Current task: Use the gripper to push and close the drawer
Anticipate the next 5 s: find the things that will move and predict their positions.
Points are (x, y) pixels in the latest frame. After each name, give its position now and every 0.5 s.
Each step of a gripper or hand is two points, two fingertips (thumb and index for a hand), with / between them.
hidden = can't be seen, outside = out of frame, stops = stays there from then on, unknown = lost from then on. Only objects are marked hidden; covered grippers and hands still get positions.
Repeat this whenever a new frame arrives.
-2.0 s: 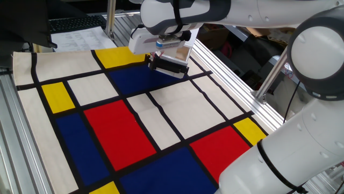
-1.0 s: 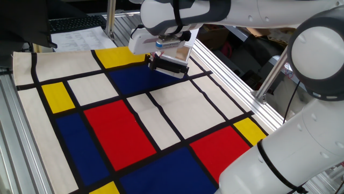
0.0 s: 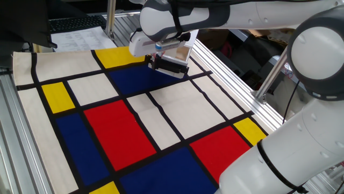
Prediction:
gripper: (155, 68)/(155, 68) (160, 69)/(160, 69) (161, 70)/(161, 70) (161, 70)/(161, 70) (161, 70)/(161, 70) (161, 71)/(161, 71) (159, 72)/(159, 72) (157, 71)/(157, 71) (158, 66)/(158, 66) (161, 62)/(161, 62) (162, 61)/(162, 61)

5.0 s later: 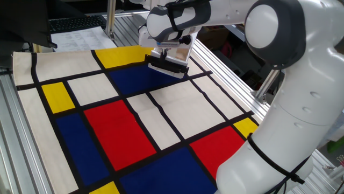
white drawer with black handle: (170, 58) (170, 58) (170, 57) (169, 55) (170, 54) (170, 52) (171, 51) stops
gripper: (162, 61)/(162, 61) (162, 61)/(162, 61) (164, 59)/(164, 59) (165, 58)/(165, 58) (166, 56)/(166, 56) (166, 56)/(166, 56) stops

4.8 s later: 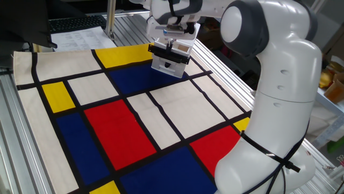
human hand: outside outside (118, 32)/(114, 38) (141, 35)/(138, 41) (157, 38)/(154, 43) stops
gripper: (168, 53)/(168, 53) (168, 54)/(168, 54) (169, 52)/(169, 52) (170, 51)/(170, 51) (170, 50)/(170, 50) (170, 49)/(170, 49) (171, 48)/(171, 48) (173, 49)/(173, 49) (175, 54)/(175, 54) stops

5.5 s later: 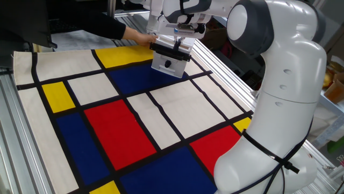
human hand: (157, 38)/(154, 44) (157, 38)/(154, 44) (157, 38)/(154, 44) (157, 38)/(154, 44) (157, 39)/(154, 45) (158, 39)/(154, 45) (158, 39)/(154, 45) (158, 39)/(154, 45) (158, 39)/(154, 45) (157, 39)/(153, 46) (144, 42)/(140, 47)
gripper: (175, 50)/(175, 50) (176, 49)/(176, 49) (176, 49)/(176, 49) (176, 47)/(176, 47) (171, 49)/(171, 49) (168, 47)/(168, 47) (168, 45)/(168, 45) (168, 45)/(168, 45) (172, 46)/(172, 46) (174, 47)/(174, 47) (181, 49)/(181, 49)

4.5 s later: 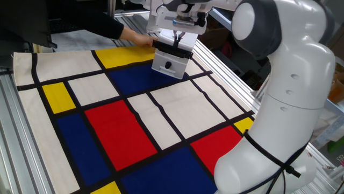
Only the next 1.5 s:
human hand: (157, 39)/(153, 46) (144, 42)/(140, 47) outside outside
gripper: (174, 47)/(174, 47) (181, 49)/(181, 49) (185, 54)/(185, 54) (188, 56)/(188, 56)

